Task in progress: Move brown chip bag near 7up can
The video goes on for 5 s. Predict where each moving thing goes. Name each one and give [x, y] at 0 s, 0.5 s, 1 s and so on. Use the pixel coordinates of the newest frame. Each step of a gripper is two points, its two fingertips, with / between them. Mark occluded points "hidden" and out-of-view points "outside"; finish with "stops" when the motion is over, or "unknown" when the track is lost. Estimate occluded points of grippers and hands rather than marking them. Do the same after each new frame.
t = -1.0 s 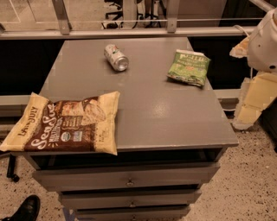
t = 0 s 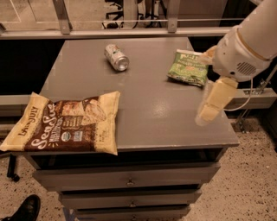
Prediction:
brown chip bag: [68, 124] [68, 124] [68, 124] [68, 124] [61, 128] [60, 129] [72, 121] [94, 109] [134, 89] [164, 74] [180, 58]
robot gripper: [200, 123]/[200, 59] [164, 121]/[164, 65] [130, 121]/[133, 70] [105, 128]/[111, 81] [93, 127]/[99, 93] [91, 120]/[96, 101] [103, 109]/[105, 99] [123, 94]/[124, 89] [159, 72]/[161, 67] [187, 54]/[190, 50] [200, 37]/[203, 32]

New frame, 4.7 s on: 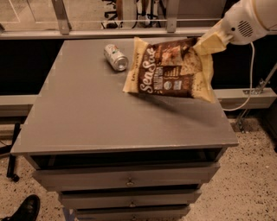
brown chip bag: [172, 69] [184, 52] [182, 45] [174, 43] [166, 41] [160, 44] [155, 47] [156, 52] [157, 58] [158, 61] [158, 61]
robot gripper: [194, 49]/[197, 44] [203, 30]/[205, 26] [200, 24]/[202, 19] [190, 23]/[192, 19] [180, 22]/[182, 18] [175, 27]/[177, 22] [171, 32]/[173, 27] [164, 37]/[173, 32] [158, 43]/[174, 37] [153, 47]/[175, 40] [155, 53]/[178, 41]

